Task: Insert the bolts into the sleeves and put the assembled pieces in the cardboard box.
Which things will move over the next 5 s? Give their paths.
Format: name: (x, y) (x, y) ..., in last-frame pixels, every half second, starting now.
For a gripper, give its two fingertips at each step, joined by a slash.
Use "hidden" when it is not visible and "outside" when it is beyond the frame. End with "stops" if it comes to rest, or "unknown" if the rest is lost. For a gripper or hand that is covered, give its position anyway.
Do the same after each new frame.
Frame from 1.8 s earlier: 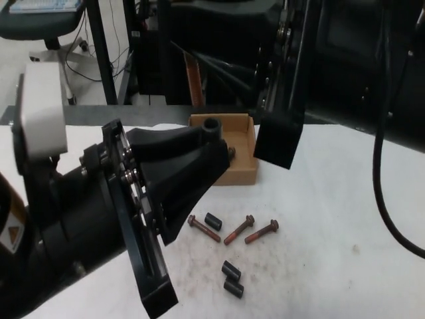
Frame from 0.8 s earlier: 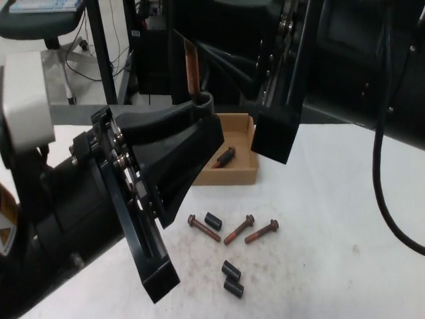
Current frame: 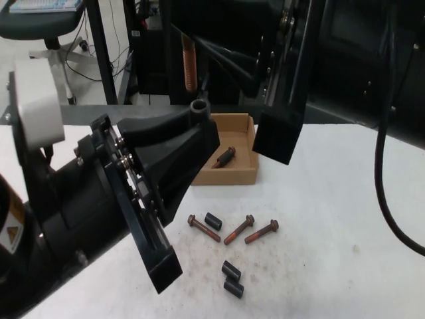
rusty flange bolt: (188, 35) (189, 41) (189, 51) (190, 74) (189, 78) (187, 103) (161, 121) (193, 119) (214, 125) (215, 149) (214, 155)
black cylindrical sleeve: (201, 115) (198, 110) (196, 106) (195, 106) (192, 100) (186, 92) (162, 110) (194, 113) (215, 120) (216, 147) (216, 154)
left black gripper: (214, 126)/(195, 110) (213, 121)/(193, 106) (212, 118)/(190, 102) (212, 117)/(190, 102) (207, 108)/(182, 93) (201, 99)/(177, 81) (175, 113)/(160, 104) (202, 114)/(192, 108) (220, 123)/(212, 118) (221, 129)/(229, 120) (185, 156)/(191, 146)
right black gripper: (173, 12)/(182, 0) (174, 19)/(183, 5) (175, 30)/(185, 13) (178, 59)/(190, 37) (177, 68)/(193, 39) (177, 64)/(194, 33) (198, 39)/(204, 23) (268, 68)/(273, 55) (362, 85)/(366, 73) (385, 91)/(389, 78) (346, 114)/(351, 101)

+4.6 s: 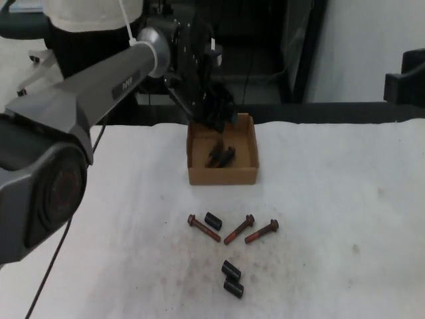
left black gripper: (220, 130)/(233, 120) (176, 163)/(180, 153) (132, 196)/(128, 186) (102, 254)/(91, 245) (98, 242)/(91, 234) stops
right black gripper: (386, 92)/(390, 78) (336, 120)/(341, 107) (286, 147)/(292, 136) (229, 174)/(236, 160) (209, 200)/(216, 188) (196, 218)/(203, 206) (196, 227)/(204, 215) (196, 230)/(204, 218) stops

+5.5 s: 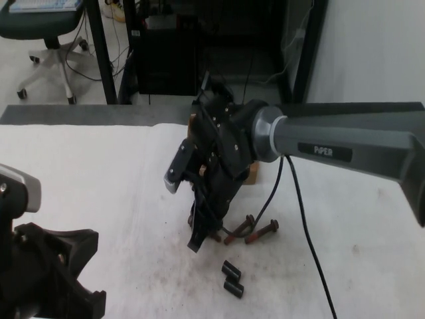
rusty flange bolt: (204, 229) (203, 228) (199, 207) (273, 88) (371, 119) (405, 121) (409, 120) stops
left black gripper: (97, 241)/(92, 233) (97, 241)/(92, 233) (108, 245)/(104, 236) (170, 225)/(166, 215) (210, 215)/(225, 216) (210, 223)/(229, 223) (217, 212)/(233, 198) (216, 219)/(228, 200) (213, 234)/(223, 215) (213, 225)/(220, 216) (205, 225)/(216, 220)
right black gripper: (197, 231)/(203, 220) (197, 229)/(201, 221) (192, 206)/(197, 199) (260, 79)/(267, 68) (359, 108)/(364, 96) (392, 110)/(397, 96) (396, 109)/(400, 95) stops

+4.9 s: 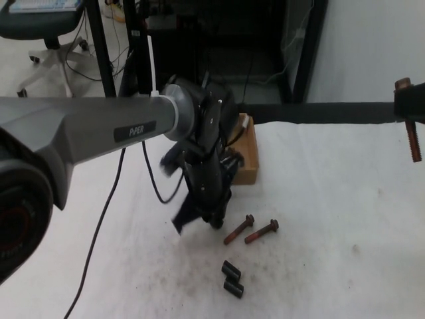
rusty flange bolt: (409, 119) (408, 118) (405, 118) (404, 118) (404, 118) (403, 117) (403, 108) (384, 7) (272, 32) (180, 51) (174, 44)
black cylindrical sleeve: (215, 220) (190, 231) (180, 253) (178, 269) (178, 270) (177, 269) (184, 237) (210, 98) (192, 145) (180, 179) (193, 158)
left black gripper: (210, 222)/(221, 217) (187, 236)/(194, 228) (178, 261)/(184, 252) (178, 277)/(177, 265) (180, 279)/(174, 267) (179, 275)/(173, 266) (187, 243)/(181, 235) (216, 112)/(210, 92) (203, 158)/(194, 135) (195, 192)/(183, 167) (206, 168)/(194, 147)
right black gripper: (396, 108)/(400, 94) (395, 107)/(399, 93) (392, 106)/(396, 92) (391, 106)/(396, 92) (390, 106)/(395, 92) (389, 105)/(394, 90) (389, 96)/(394, 82) (374, 0)/(381, 0) (257, 18)/(265, 7) (162, 31)/(171, 12) (156, 23)/(165, 5)

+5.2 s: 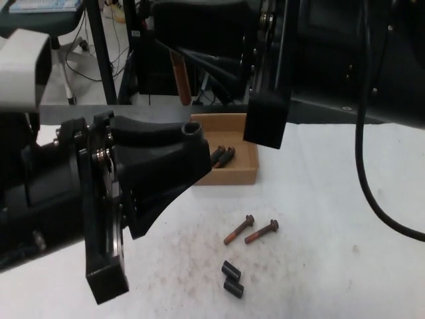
rusty flange bolt: (174, 44) (173, 44) (172, 50) (172, 56) (174, 75) (171, 58) (169, 61) (180, 81) (191, 101) (203, 122) (202, 133)
black cylindrical sleeve: (193, 138) (191, 134) (185, 126) (185, 126) (186, 128) (175, 81) (171, 74) (182, 87) (193, 100) (203, 113) (203, 126)
left black gripper: (207, 148)/(195, 128) (204, 143)/(191, 123) (199, 134)/(184, 115) (199, 135)/(184, 115) (200, 136)/(185, 118) (191, 90)/(171, 70) (188, 82)/(165, 62) (195, 94)/(178, 77) (203, 106)/(190, 92) (211, 118)/(202, 106) (209, 130)/(200, 121)
right black gripper: (156, 23)/(165, 5) (155, 23)/(164, 5) (153, 29)/(163, 9) (154, 34)/(164, 14) (155, 57)/(167, 35) (155, 39)/(166, 15) (155, 43)/(173, 10) (171, 35)/(185, 8) (187, 28)/(197, 6) (203, 20)/(209, 3) (261, 31)/(266, 15)

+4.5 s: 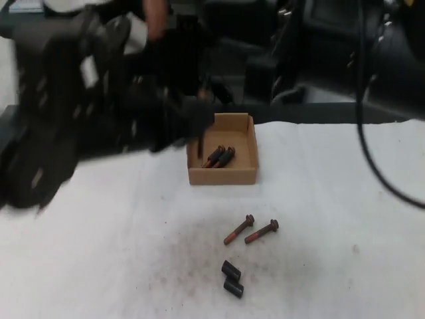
rusty flange bolt: (203, 122) (202, 133) (201, 145) (204, 156) stops
black cylindrical sleeve: (203, 113) (203, 126) (202, 138) (205, 153) stops
left black gripper: (211, 118)/(202, 106) (209, 130)/(200, 121) (207, 142)/(199, 135) (198, 136)/(208, 132) (246, 174)/(252, 168) (259, 194)/(260, 186) (259, 206)/(257, 197) (260, 219)/(254, 208) (255, 234)/(244, 219) (248, 247)/(234, 229) (237, 248)/(228, 234)
right black gripper: (203, 20)/(209, 3) (261, 31)/(266, 15) (319, 42)/(323, 27) (323, 69)/(326, 55) (324, 83)/(327, 69) outside outside outside outside outside outside

